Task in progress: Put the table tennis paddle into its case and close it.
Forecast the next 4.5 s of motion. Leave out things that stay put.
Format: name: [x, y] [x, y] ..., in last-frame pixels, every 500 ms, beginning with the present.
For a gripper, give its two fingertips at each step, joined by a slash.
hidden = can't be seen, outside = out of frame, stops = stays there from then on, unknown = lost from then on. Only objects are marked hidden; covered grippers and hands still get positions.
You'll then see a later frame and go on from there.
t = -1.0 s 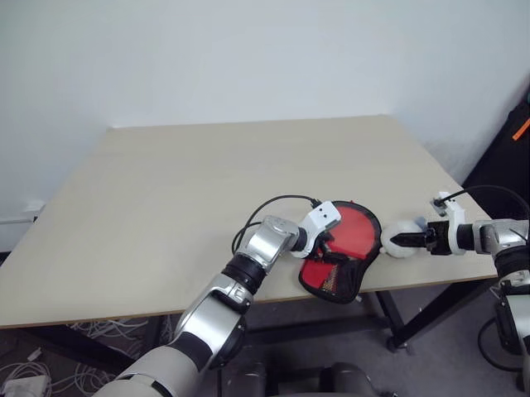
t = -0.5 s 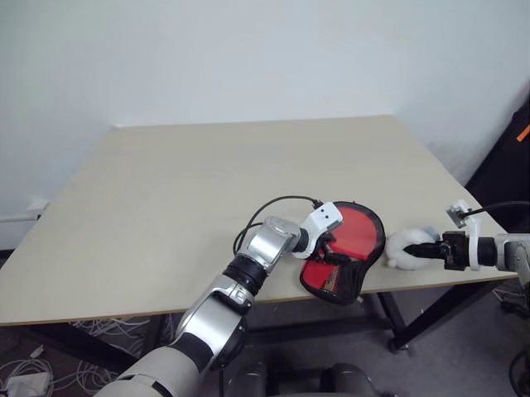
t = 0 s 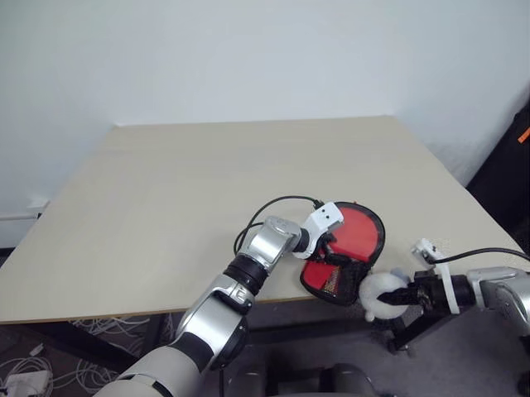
red and black paddle case: [344, 251] [346, 251] [347, 252] [344, 251] [341, 249] [341, 248] [329, 232] [330, 187] [329, 190] [325, 206]
white and blue plush keychain: [384, 295] [367, 314] [349, 332] [336, 326] [336, 315] [349, 316] [358, 314] [342, 274] [306, 244] [289, 240]
left gripper: [350, 261]/[337, 241] [351, 261]/[337, 241] [352, 261]/[338, 241] [347, 260]/[332, 242] [320, 259]/[307, 243] [305, 258]/[291, 244] [307, 258]/[294, 244] [311, 258]/[298, 244] [305, 261]/[291, 245] [297, 260]/[284, 244]
right gripper: [376, 299]/[382, 294] [370, 297]/[377, 282] [364, 294]/[371, 270] [367, 243]/[381, 229] [369, 214]/[378, 214] [369, 219]/[372, 222] [355, 192]/[358, 196] [357, 144]/[360, 145] [361, 177]/[363, 175] [357, 201]/[365, 211]

